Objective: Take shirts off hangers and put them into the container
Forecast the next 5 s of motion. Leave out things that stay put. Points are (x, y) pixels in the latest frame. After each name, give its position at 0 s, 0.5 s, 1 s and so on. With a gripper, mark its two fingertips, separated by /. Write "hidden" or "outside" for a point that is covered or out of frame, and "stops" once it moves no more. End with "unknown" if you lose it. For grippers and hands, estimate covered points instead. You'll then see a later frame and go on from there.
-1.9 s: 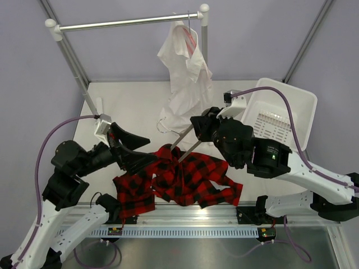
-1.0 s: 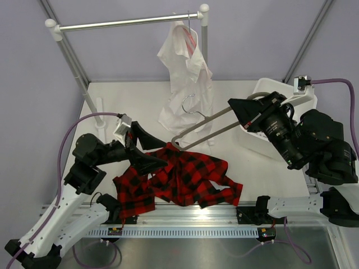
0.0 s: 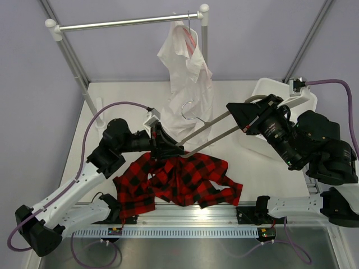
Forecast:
grey hanger: (219, 124) (205, 108) (160, 95) (115, 75) (147, 80) (149, 56) (145, 47) (137, 49) (123, 50) (123, 52) (125, 54)
robot's left gripper: (184, 148)/(184, 151) (177, 144)/(178, 144) (138, 147)/(139, 147) (119, 118)/(119, 118) (132, 115)/(133, 115) (137, 86)/(138, 86) (131, 78)/(132, 78) (125, 80)/(125, 80) (115, 95)/(129, 93) (99, 92)/(119, 91) (101, 120)/(121, 124)
robot's right gripper: (231, 103)/(232, 104) (232, 107)/(248, 109) (248, 135)/(260, 132) (248, 145)/(261, 141) (254, 148)/(266, 144) (249, 152)/(262, 147) (245, 152)/(259, 145) (242, 151)/(257, 144) (189, 172)/(207, 163) (165, 187)/(181, 177) (157, 183)/(173, 175)

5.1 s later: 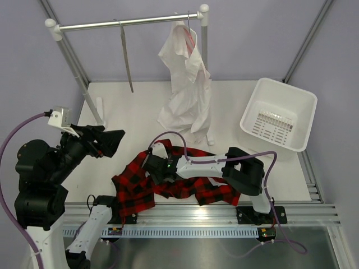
red and black plaid shirt: (174, 177) (180, 160) (215, 99) (319, 89) (328, 84) (259, 54) (285, 62) (309, 75) (290, 108) (276, 121) (275, 122)
robot's left gripper: (105, 126)/(123, 129) (105, 138)/(125, 137) (113, 145)/(131, 143) (123, 144)/(138, 144) (127, 145)/(140, 145) (127, 147)/(141, 148) (129, 149)/(142, 150) (131, 150)/(144, 152) (130, 153)/(143, 155) (130, 153)/(143, 155) (129, 142)/(143, 142)
robot's right gripper: (159, 179)/(170, 173) (169, 164)/(169, 164) (259, 84)/(259, 84) outside outside (284, 9)/(284, 9) outside (295, 53)/(296, 54) (296, 101)/(297, 101) (274, 111)/(293, 123) (252, 21)/(274, 22)

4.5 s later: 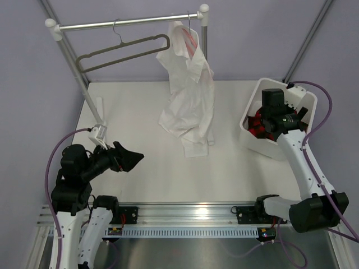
white shirt: (188, 91) (188, 91) (187, 91) (187, 91) (187, 90) (186, 90) (186, 96) (185, 113) (185, 125) (183, 127) (183, 128)
pink hanger: (192, 49) (191, 49) (191, 49) (190, 48) (189, 47) (189, 46) (185, 55) (177, 84) (172, 104) (174, 107) (176, 106)
robot's left gripper: (130, 152)/(143, 154) (129, 141)/(143, 141) (130, 140)/(143, 141) (130, 142)/(143, 143) (131, 145)/(144, 145) (130, 141)/(144, 140) (134, 125)/(147, 126) (159, 99)/(170, 108) (160, 88)/(174, 96) (168, 86)/(175, 90) (172, 88)/(172, 88)
robot's right gripper: (273, 110)/(292, 122) (248, 19)/(270, 19) (195, 67)/(207, 62) (192, 70)/(199, 66) (199, 60)/(200, 59) (199, 60)/(200, 60) (205, 64)/(207, 64) (192, 104)/(193, 104) (189, 113)/(190, 112) stops

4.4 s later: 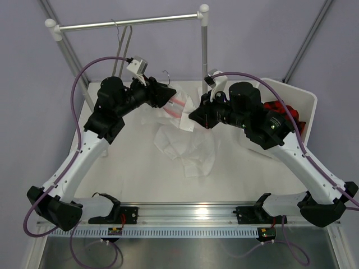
white shirt: (183, 127) (183, 128) (182, 129) (181, 131) (188, 135) (195, 140) (202, 144) (198, 140) (241, 69) (269, 64) (295, 64)
pink hanger: (174, 107) (175, 106) (177, 105) (178, 104) (179, 101) (180, 97) (181, 93) (151, 139) (134, 174) (147, 168) (163, 159)
robot's left gripper: (167, 86)/(175, 90) (172, 88)/(172, 88) (171, 82)/(171, 82) (173, 82)/(173, 82) (172, 81)/(172, 81) (178, 79)/(178, 79) (180, 70)/(181, 70) (164, 94)/(164, 94) (137, 141)/(137, 141) (170, 136)/(170, 136) (172, 139)/(172, 139)
robot's right gripper: (190, 115)/(191, 115) (191, 115)/(192, 115) (198, 123)/(205, 117) (207, 128)/(208, 127) (215, 133)/(215, 133) (251, 140)/(251, 140) (242, 151)/(242, 151) (198, 89)/(198, 89) outside outside outside

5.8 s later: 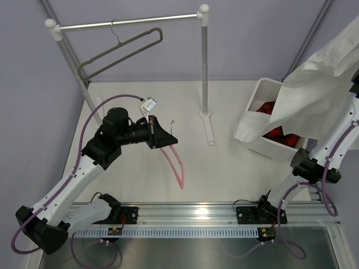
white shirt: (311, 95) (295, 84) (281, 90) (275, 101) (270, 112) (268, 119) (268, 122) stops
pink hanger: (171, 156) (167, 162) (160, 167) (158, 171) (157, 174) (154, 177) (157, 175) (168, 150) (179, 128) (180, 126) (180, 125)
robot's left gripper: (178, 140)/(178, 140) (172, 143)/(172, 143) (165, 148)/(165, 148) (166, 148)/(166, 148) (161, 152)/(161, 152) (158, 155)/(158, 155) (160, 155)/(160, 155) (178, 133)/(178, 133) (182, 110)/(182, 110) (183, 108)/(183, 108) (185, 108)/(186, 108)
robot's right gripper: outside outside (344, 17)/(344, 17) outside (301, 95)/(301, 95) (274, 123)/(274, 123) (276, 130)/(287, 141) (272, 81)/(293, 94) (210, 121)/(224, 118) (205, 156)/(214, 147) (201, 148)/(205, 145)

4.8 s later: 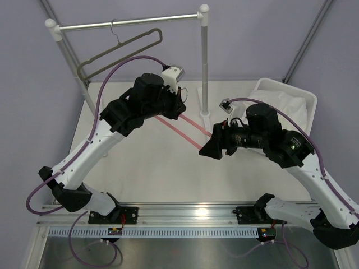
white shirt: (269, 122) (269, 122) (269, 122) (269, 122) (269, 122) (269, 122) (269, 122) (270, 120) (272, 118) (274, 116) (278, 113)
pink hanger: (181, 125) (178, 124) (174, 113) (171, 62) (173, 51) (177, 51) (180, 51) stops
robot's left gripper: (185, 108)/(185, 108) (179, 107)/(187, 110) (131, 95)/(154, 102) (134, 123)/(154, 128) (140, 127)/(157, 131) (150, 127)/(166, 132) (182, 130)/(196, 137) (223, 153)/(234, 165) (242, 135)/(255, 147) (231, 138)/(232, 139) (234, 113)/(234, 113)
robot's right gripper: (200, 152)/(210, 146) (197, 148)/(198, 147) (192, 138)/(192, 138) (182, 85)/(183, 84) (195, 79)/(196, 78) (194, 73)/(194, 72) (196, 90)/(218, 85) (260, 115)/(283, 112) (263, 132)/(285, 128) (266, 134)/(287, 129) (268, 134)/(288, 129)

